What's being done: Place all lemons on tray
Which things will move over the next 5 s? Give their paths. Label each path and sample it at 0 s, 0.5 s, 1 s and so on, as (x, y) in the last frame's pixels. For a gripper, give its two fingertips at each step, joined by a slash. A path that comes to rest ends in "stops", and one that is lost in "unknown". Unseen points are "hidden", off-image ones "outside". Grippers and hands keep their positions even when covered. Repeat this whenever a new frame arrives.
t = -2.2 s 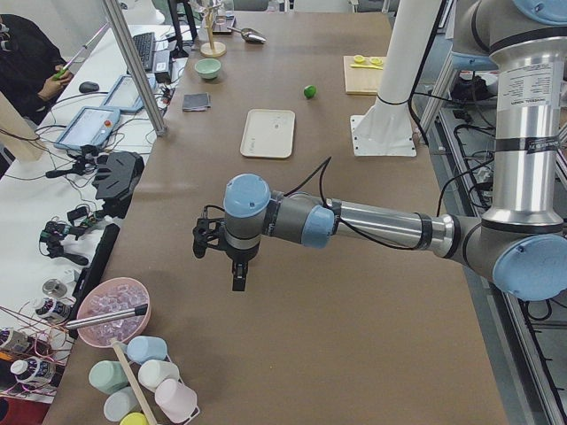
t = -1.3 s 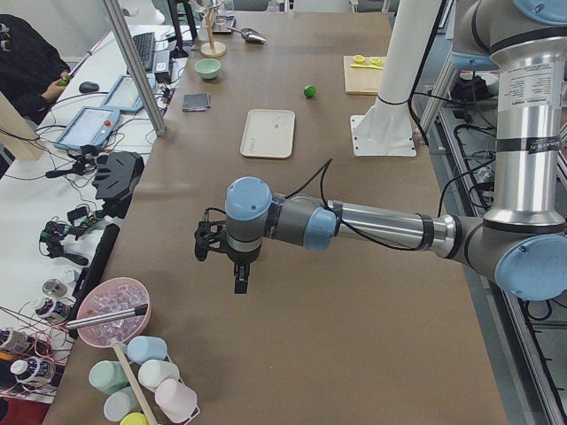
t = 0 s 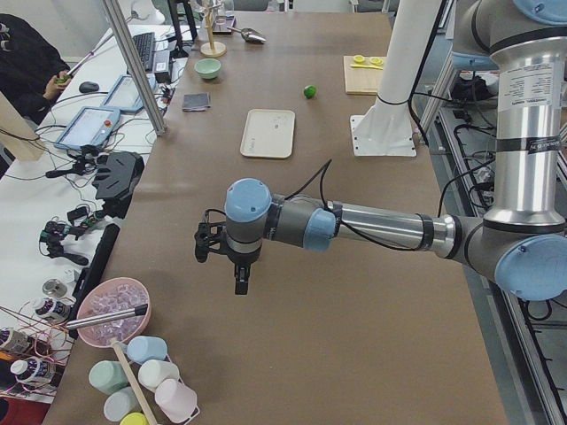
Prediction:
robot's left gripper: (240, 288)/(242, 257) (241, 288)/(242, 256) (241, 288)/(242, 256) (238, 284)/(240, 252) (229, 260)/(237, 231) (226, 237)/(240, 213) (220, 228)/(236, 207) (220, 225)/(236, 205) stops
robot's right gripper: (291, 9)/(292, 2) (291, 9)/(292, 2) (291, 9)/(292, 2) (291, 9)/(291, 2) (287, 8)/(286, 2) (284, 17)/(281, 11) (282, 32)/(274, 27) (283, 54)/(274, 50) (297, 76)/(286, 71) (308, 88)/(296, 83) (313, 94)/(301, 88)

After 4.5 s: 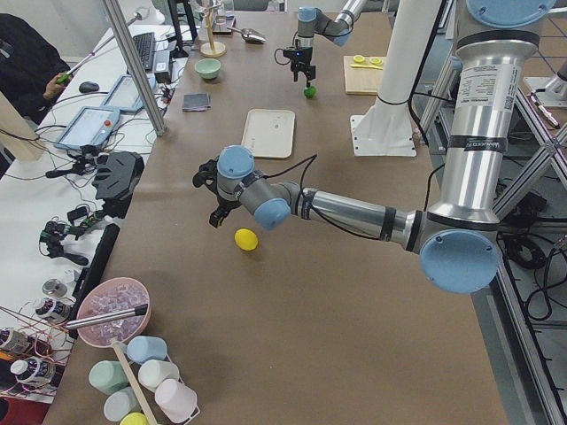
yellow lemon: (246, 239) (246, 239) (246, 239) (246, 239) (246, 239) (246, 239) (246, 239) (247, 239) (250, 238) (253, 214) (256, 177)
green lemon: (309, 91) (309, 91) (309, 90) (307, 87) (305, 84) (302, 81) (297, 81) (292, 81) (289, 81) hidden hidden
robot's left gripper: (220, 223)/(237, 202) (220, 223)/(237, 203) (226, 222)/(243, 203) (224, 226)/(241, 208) (225, 230)/(242, 213) (221, 239)/(238, 223) (227, 240)/(245, 224) (233, 244)/(250, 228) (236, 247)/(251, 232) (243, 211)/(249, 195) (243, 161)/(243, 145)
robot's right gripper: (307, 88)/(295, 82) (313, 93)/(301, 88) (313, 95)/(302, 89) (309, 93)/(302, 90) (305, 86)/(299, 83) (304, 86)/(298, 83) (299, 86)/(293, 83) (292, 85)/(288, 82) (287, 85)/(285, 82) (284, 85)/(283, 82) (276, 91)/(277, 87)

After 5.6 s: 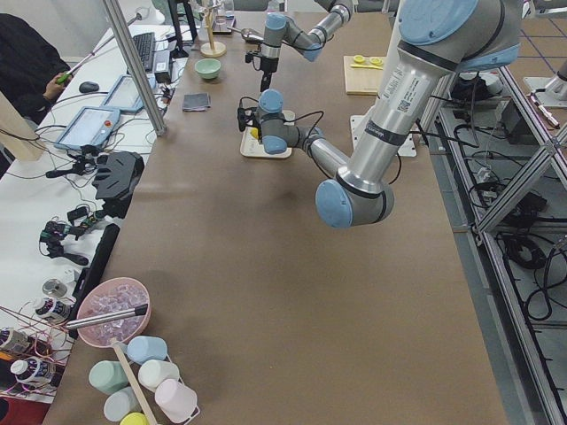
robot's left gripper: (260, 141)/(258, 127) (262, 142)/(261, 128) (264, 146)/(263, 132) (265, 147)/(263, 130) (253, 145)/(255, 126) (237, 146)/(242, 127) (231, 168)/(238, 148) (226, 206)/(235, 184) (208, 236)/(220, 213) (218, 271)/(227, 243) (230, 287)/(235, 256)
robot's right gripper: (263, 101)/(265, 97) (261, 111)/(263, 107) (267, 117)/(268, 113) (267, 118)/(269, 111) (255, 96)/(257, 91) (253, 57)/(250, 53) (259, 48)/(258, 43) (267, 42)/(265, 36) (277, 19)/(274, 9) (295, 6)/outside (298, 5)/outside

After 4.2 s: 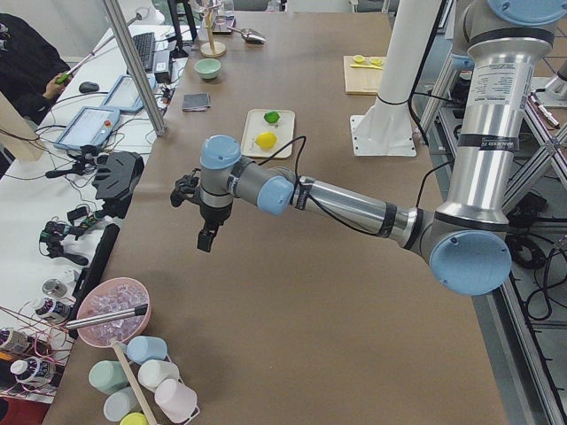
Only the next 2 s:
robot's left gripper: (207, 249)/(220, 225) (224, 280)/(232, 250) (228, 286)/(234, 255) stops
robot's right gripper: (284, 10)/(280, 1) (297, 6)/outside (298, 6)/outside (295, 6)/outside (294, 6)/outside

